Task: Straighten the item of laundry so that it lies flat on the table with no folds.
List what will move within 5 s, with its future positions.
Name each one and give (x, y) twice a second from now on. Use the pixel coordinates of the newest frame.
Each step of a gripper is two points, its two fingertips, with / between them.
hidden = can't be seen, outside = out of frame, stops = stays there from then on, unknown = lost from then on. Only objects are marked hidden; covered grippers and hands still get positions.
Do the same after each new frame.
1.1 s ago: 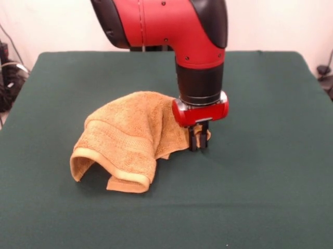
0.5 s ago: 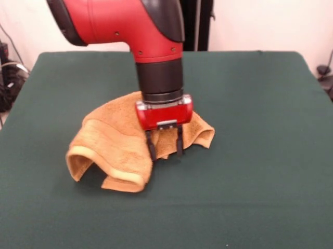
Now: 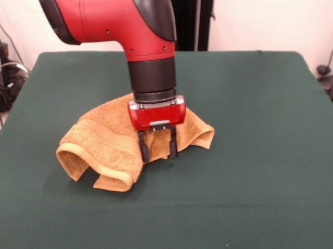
gripper: (173, 157)/(152, 160) (192, 159)/(170, 164) (210, 153)/(188, 159) (222, 141)/(203, 149) (237, 130)/(219, 139) (244, 135)/(228, 144) (242, 136)/(226, 145) (242, 137)/(226, 145) (237, 137)/(222, 144) (216, 136)/(200, 142) (207, 139)/(196, 143)

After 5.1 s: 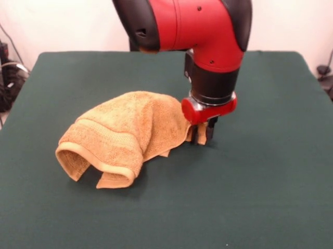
orange towel: (127, 136) (127, 136) (127, 136) (126, 134) (126, 133) (131, 139) (126, 132) (104, 111) (125, 123) (151, 139) (160, 141)
gripper: (208, 139)/(197, 143) (203, 140)/(202, 141) (203, 140)/(202, 141) (206, 129)/(205, 129) (209, 118)/(208, 119) (215, 109)/(214, 109) (171, 50)/(171, 50) outside outside outside outside

